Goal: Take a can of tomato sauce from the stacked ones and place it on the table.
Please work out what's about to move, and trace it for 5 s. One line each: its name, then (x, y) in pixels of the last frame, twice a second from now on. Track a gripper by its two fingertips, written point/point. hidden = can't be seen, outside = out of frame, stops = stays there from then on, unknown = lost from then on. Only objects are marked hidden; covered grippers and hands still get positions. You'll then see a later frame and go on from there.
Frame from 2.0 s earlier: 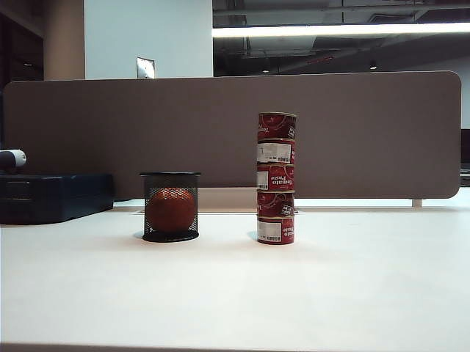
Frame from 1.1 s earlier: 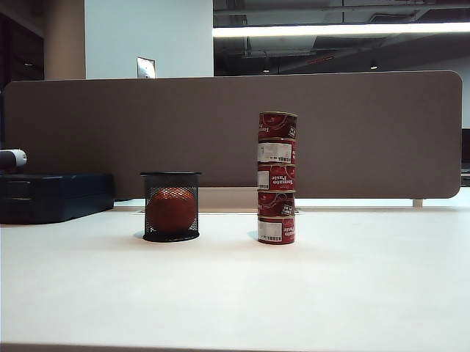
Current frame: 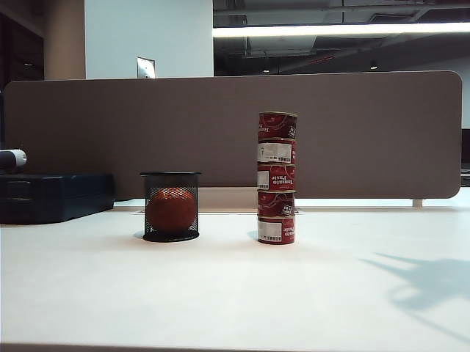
robot's right gripper: outside outside/(346, 29) (270, 39)/(311, 62) (262, 81)/(303, 100) (253, 101)/(294, 119) (250, 113)/(291, 130) (250, 113)/(291, 130) (255, 115)/(285, 128) (253, 96)/(283, 109) (252, 94)/(289, 111) (253, 108)/(289, 124)

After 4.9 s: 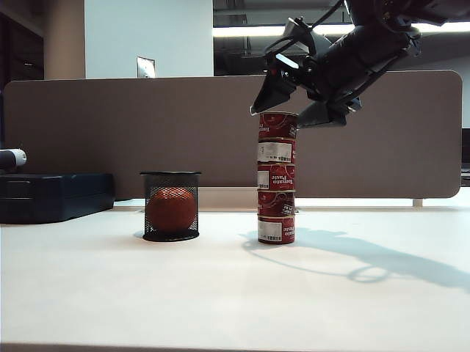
red tomato paste can: (278, 125) (276, 125) (277, 125) (280, 113) (321, 86) (405, 58) (449, 67) hidden hidden hidden hidden
robot's right gripper: (253, 107)/(289, 123) (258, 115)/(286, 127) (259, 114)/(284, 125) (262, 100)/(287, 111) (297, 72)/(322, 84) (387, 41)/(416, 52) (437, 8)/outside outside outside outside outside

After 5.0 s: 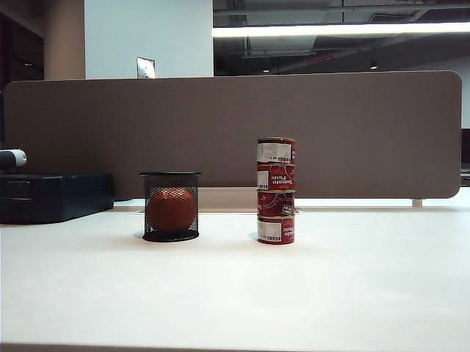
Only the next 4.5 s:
robot's right gripper: outside outside outside (460, 147)/outside outside outside outside outside outside unknown

